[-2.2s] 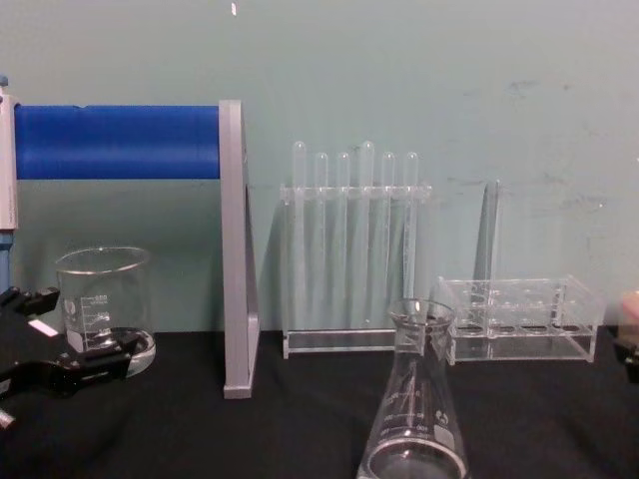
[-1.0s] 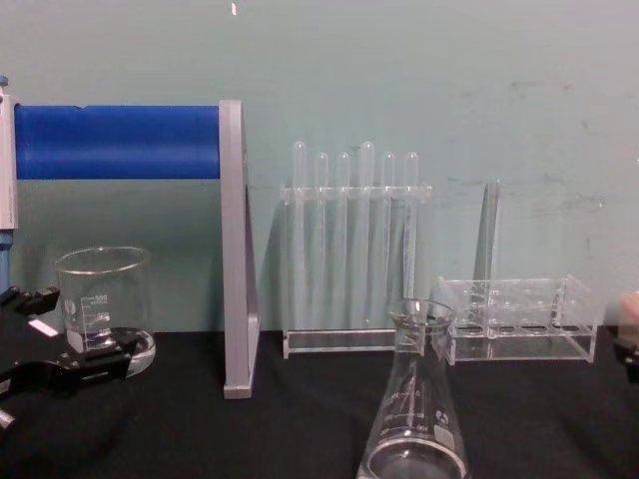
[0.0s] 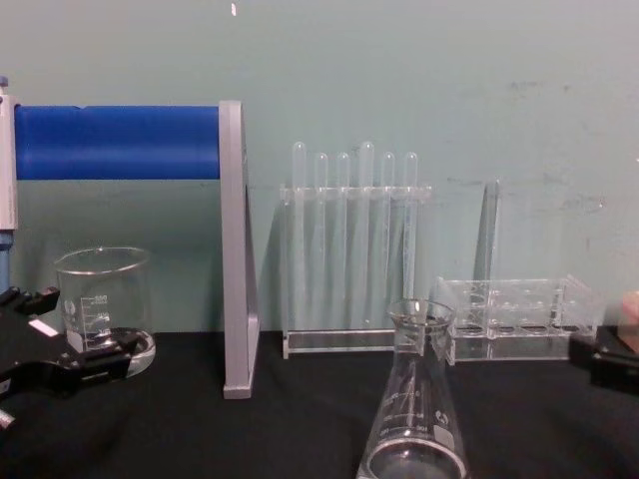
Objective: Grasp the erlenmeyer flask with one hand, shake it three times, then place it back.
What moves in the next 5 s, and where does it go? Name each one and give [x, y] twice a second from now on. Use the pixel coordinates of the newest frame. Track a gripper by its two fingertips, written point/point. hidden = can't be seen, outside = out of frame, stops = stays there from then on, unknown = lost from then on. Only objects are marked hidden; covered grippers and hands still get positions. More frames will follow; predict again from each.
glass erlenmeyer flask: [415, 411] [415, 411] [415, 411] [415, 411] [415, 411] [415, 411] [415, 411] [416, 409] [421, 401] [426, 392] [432, 356]
right gripper: [573, 349]/[635, 321] [496, 385]/[565, 352] [463, 386]/[532, 351] [430, 387]/[499, 350] [400, 385]/[470, 347] [384, 372]/[455, 336] [375, 361]/[451, 330] [374, 358]/[450, 328] [384, 342]/[446, 319] [395, 326]/[441, 309] [406, 283]/[444, 270]

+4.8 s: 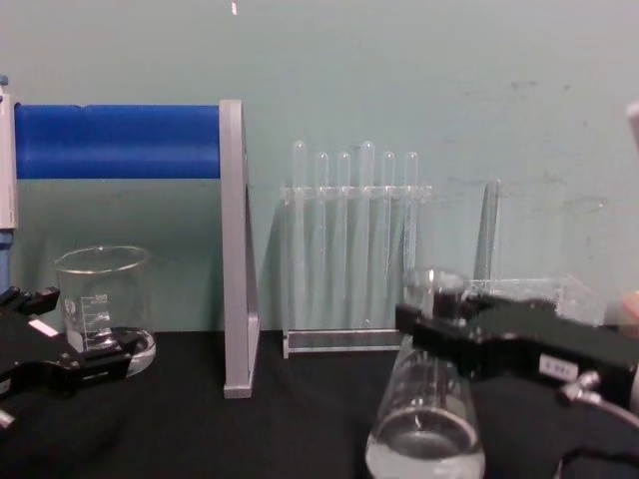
glass erlenmeyer flask: [428, 387] [437, 320] [439, 306] [435, 307] [344, 345] [257, 384] [290, 372] [385, 326] [503, 270] [498, 268] [376, 319]
right gripper: [400, 317]/[438, 304] [412, 243]/[452, 230] [414, 227]/[455, 214] [410, 226]/[451, 213] [314, 258]/[359, 239] [212, 300]/[264, 275] [249, 281]/[298, 259] [352, 242]/[398, 224] [478, 194]/[522, 183] [476, 194]/[518, 183] [349, 234]/[394, 218]

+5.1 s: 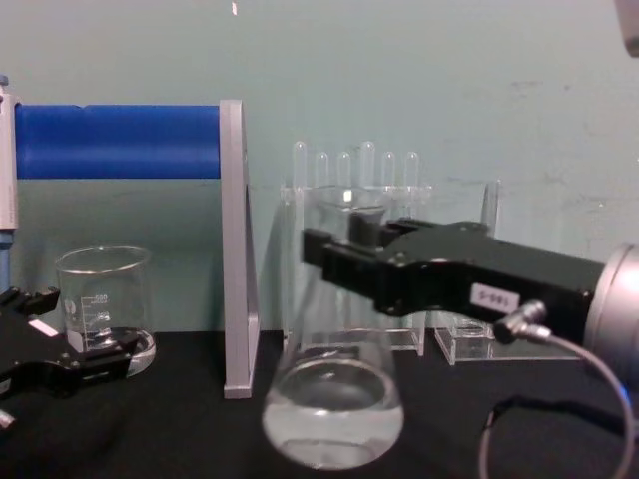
glass erlenmeyer flask: [337, 335] [262, 373] [311, 341] [412, 295] [520, 252] [529, 247] [440, 271] [339, 328] [314, 342] [394, 294] [492, 253]
right gripper: [308, 246]/[353, 229] [217, 282]/[270, 258] [272, 255]/[320, 234] [381, 215]/[425, 200] [495, 179]/[538, 168] [506, 174]/[550, 164] [417, 194]/[461, 183] [305, 240]/[352, 223] [275, 252]/[323, 233] [363, 213]/[407, 198] [468, 178]/[511, 167]

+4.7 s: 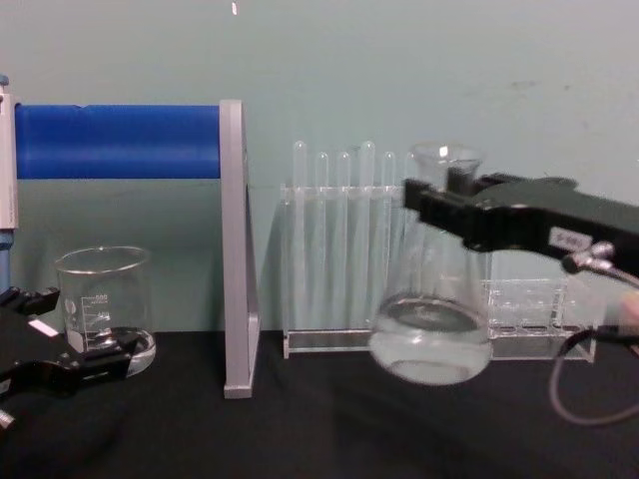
glass erlenmeyer flask: [435, 271] [530, 242] [573, 233] [531, 242] [489, 254] [453, 272] [446, 284] [440, 302] [439, 308] [435, 332] [420, 366]
right gripper: [407, 194]/[450, 181] [508, 168]/[551, 158] [554, 160]/[598, 153] [511, 167]/[555, 160] [468, 177]/[511, 170] [429, 194]/[472, 185] [421, 205]/[464, 195] [415, 223]/[458, 213] [414, 228]/[457, 218] [408, 252]/[450, 241] [393, 288]/[434, 275]

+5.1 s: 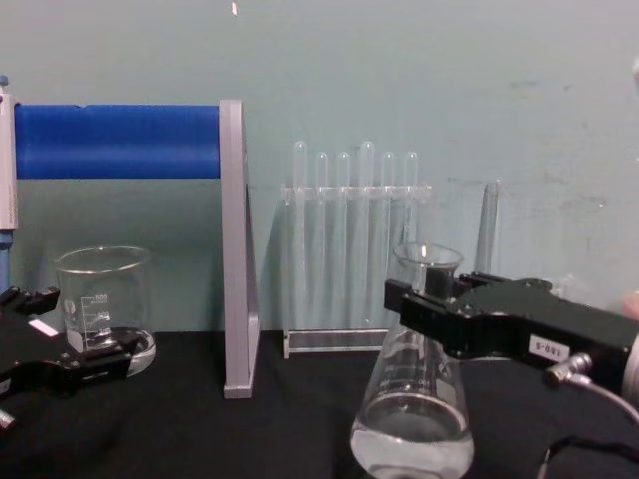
glass erlenmeyer flask: [416, 373] [412, 394] [408, 408] [407, 416] stops
right gripper: [389, 295]/[430, 282] [384, 324]/[424, 311] [378, 346]/[418, 332] [376, 357]/[416, 343] [376, 361]/[416, 346] [367, 367]/[433, 345] [359, 372]/[445, 343] [381, 389]/[460, 352] [441, 409]/[513, 364] [527, 370]/[601, 336] [557, 321]/[624, 310]

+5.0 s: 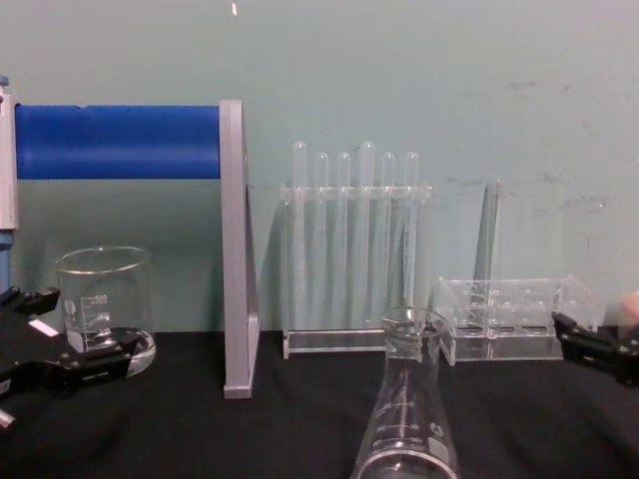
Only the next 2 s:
right gripper: [557, 321]/[624, 310] [559, 348]/[635, 350] stops

